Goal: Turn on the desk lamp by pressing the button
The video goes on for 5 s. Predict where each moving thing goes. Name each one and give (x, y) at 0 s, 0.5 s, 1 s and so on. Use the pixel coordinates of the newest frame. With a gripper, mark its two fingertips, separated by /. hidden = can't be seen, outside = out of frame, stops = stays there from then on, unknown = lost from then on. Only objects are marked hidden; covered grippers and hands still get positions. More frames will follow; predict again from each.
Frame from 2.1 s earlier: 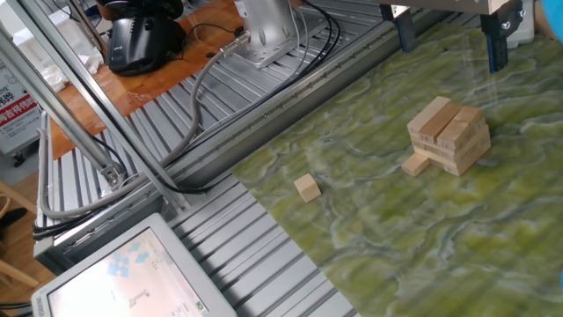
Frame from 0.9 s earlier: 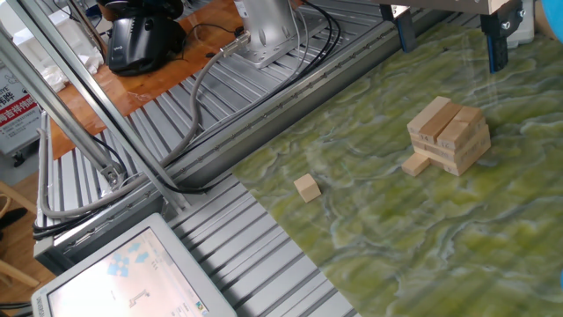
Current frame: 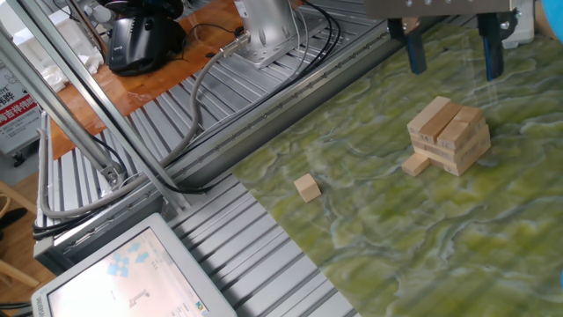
robot gripper with black and blue fingers: (421, 73)/(492, 80) (430, 73)/(472, 77) (436, 70)/(451, 72) (448, 78)/(460, 78) (470, 93)/(483, 93) (494, 118)/(508, 118) (518, 167)/(535, 167) (561, 188)/(561, 187) outside outside outside

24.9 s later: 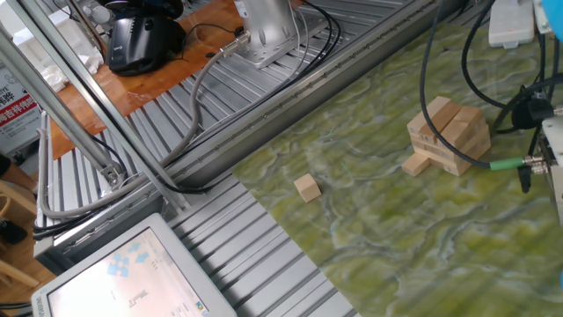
robot gripper with black and blue fingers: outside outside outside outside outside outside outside outside outside (558, 208)/(561, 211) (552, 198)/(561, 201)

